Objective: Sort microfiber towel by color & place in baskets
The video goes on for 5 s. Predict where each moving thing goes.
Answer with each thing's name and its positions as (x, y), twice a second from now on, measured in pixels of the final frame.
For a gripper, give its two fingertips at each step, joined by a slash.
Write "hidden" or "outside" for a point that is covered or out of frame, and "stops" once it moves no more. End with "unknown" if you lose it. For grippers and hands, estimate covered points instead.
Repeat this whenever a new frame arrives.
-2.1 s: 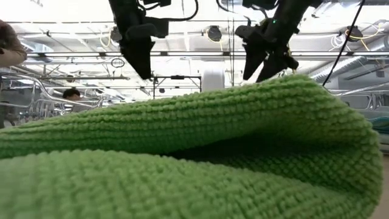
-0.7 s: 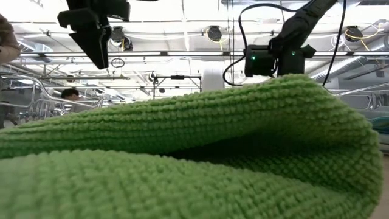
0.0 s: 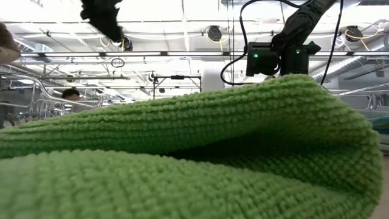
robot's left gripper: (115, 44)/(122, 43) (130, 24)/(138, 20) (130, 25)/(139, 20) (154, 51)/(161, 47) (230, 80)/(239, 74) (273, 96)/(284, 92) (268, 116)/(273, 115) (277, 120)/(277, 120) (278, 144)/(280, 144) (241, 101)/(249, 100) (154, 32)/(159, 32)
robot's right gripper: (280, 146)/(292, 146) (289, 145)/(290, 145) (301, 139)/(301, 139) (298, 124)/(298, 124) (291, 123)/(291, 123) (288, 123)/(288, 123) (285, 123)/(285, 123) (285, 123)/(285, 123) (286, 122)/(286, 122) (282, 110)/(282, 110) (299, 109)/(299, 109)

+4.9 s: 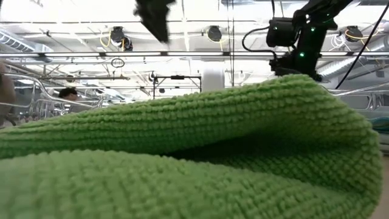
robot's left gripper: (165, 44)/(170, 44) (139, 10)/(143, 8) (136, 9)/(140, 8) (138, 8)/(142, 7) (143, 5)/(147, 2) (143, 5)/(147, 2) (143, 5)/(148, 2) (143, 5)/(147, 2) (143, 5)/(148, 2) (155, 18)/(160, 16) (157, 13)/(161, 8)
robot's right gripper: (288, 108)/(288, 108) (301, 104)/(301, 104) (275, 99)/(275, 99) (263, 91)/(263, 91) (242, 102)/(242, 102) (240, 105)/(240, 105) (229, 119)/(229, 119) (215, 102)/(222, 109) (227, 113)/(236, 117) (197, 136)/(207, 141) (198, 124)/(205, 129)

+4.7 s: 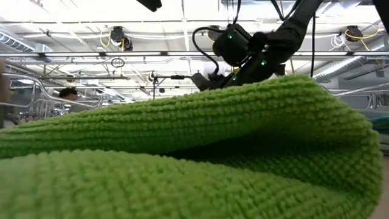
robot's left gripper: (156, 13)/(161, 9) (159, 16)/(163, 12) (160, 17)/(165, 13) (155, 18)/(159, 12) (154, 23)/(160, 17) (158, 69)/(172, 65) (184, 96)/(208, 87) (179, 132)/(200, 125) (176, 142)/(197, 135) (183, 147)/(195, 142) (183, 152)/(190, 150)
robot's right gripper: (193, 128)/(202, 134) (200, 137)/(205, 138) (196, 118)/(201, 121) (200, 125)/(204, 125) (193, 124)/(198, 124) (221, 45)/(225, 49) (241, 48)/(245, 52) (247, 49)/(250, 54) (247, 49)/(250, 55) (246, 48)/(249, 54) (244, 46)/(248, 52)

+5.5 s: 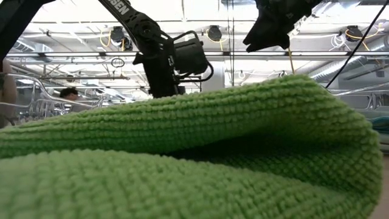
folded green towel: hidden hidden hidden (109, 114) (84, 94) (73, 92) (53, 105) (27, 128) (21, 131) (21, 131) (24, 134)
robot's left gripper: (175, 144)/(175, 144) (155, 117)/(155, 117) (140, 110)/(140, 110) (108, 102)/(108, 102) (77, 77)/(78, 77) (53, 81)/(54, 81) (35, 108)/(36, 108) outside outside/(18, 109) (14, 115)/(35, 119) outside
robot's right gripper: (243, 47)/(246, 53) (243, 51)/(245, 57) (240, 48)/(242, 54) (241, 46)/(243, 53) (242, 59)/(243, 65) (237, 57)/(238, 64) (244, 72)/(245, 79) (243, 71)/(244, 77) (237, 66)/(239, 73) (235, 65)/(238, 72) (235, 63)/(237, 70)

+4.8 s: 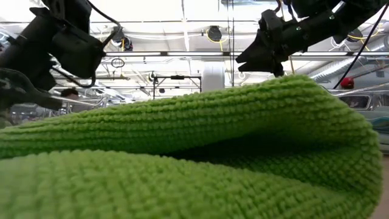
unfolded green towel: (188, 152) (188, 152) (188, 152) (188, 152) (188, 152) (188, 152) (188, 152) (188, 152) (188, 152) (186, 151) (176, 139)
robot's left gripper: outside outside (128, 45)/(131, 42) (67, 36)/(59, 27) outside (9, 41)/outside outside outside outside (9, 154)/outside outside
robot's right gripper: (235, 64)/(238, 71) (235, 60)/(238, 67) (224, 18)/(224, 22) outside outside outside outside outside outside outside outside

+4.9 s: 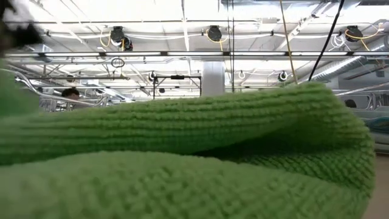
unfolded green towel: (181, 149) (153, 100) (155, 102) (155, 107) (180, 122) (179, 116) (161, 111) (159, 111) (161, 109) (152, 82) (155, 51)
robot's right gripper: outside outside outside outside (337, 26)/(304, 49) (187, 14)/(187, 37) (146, 46)/(157, 76) (160, 128)/(165, 131) (161, 45)/(161, 46) outside outside

